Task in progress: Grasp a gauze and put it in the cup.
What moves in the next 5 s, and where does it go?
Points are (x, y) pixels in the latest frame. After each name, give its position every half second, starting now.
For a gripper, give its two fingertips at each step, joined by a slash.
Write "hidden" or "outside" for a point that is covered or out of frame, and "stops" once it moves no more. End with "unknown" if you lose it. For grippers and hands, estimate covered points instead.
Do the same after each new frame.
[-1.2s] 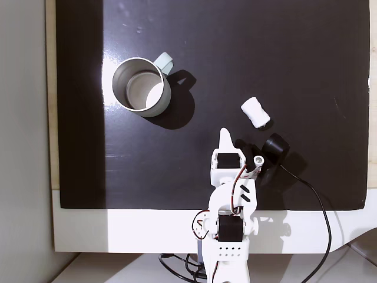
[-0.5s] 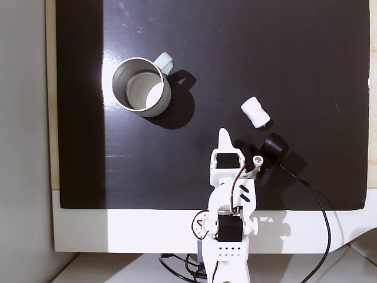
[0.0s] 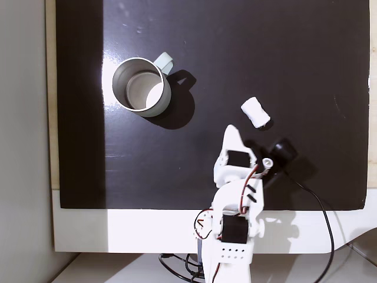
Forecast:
gripper: (233, 127)/(234, 126) (248, 116)/(261, 104) (244, 125)/(267, 106) (242, 126)/(264, 108) (241, 125)/(260, 109) (245, 124)/(248, 122) (244, 117)/(247, 114) (237, 113)/(241, 109) (203, 95)/(206, 90) (162, 84)/(164, 79) (135, 83)/(136, 78)

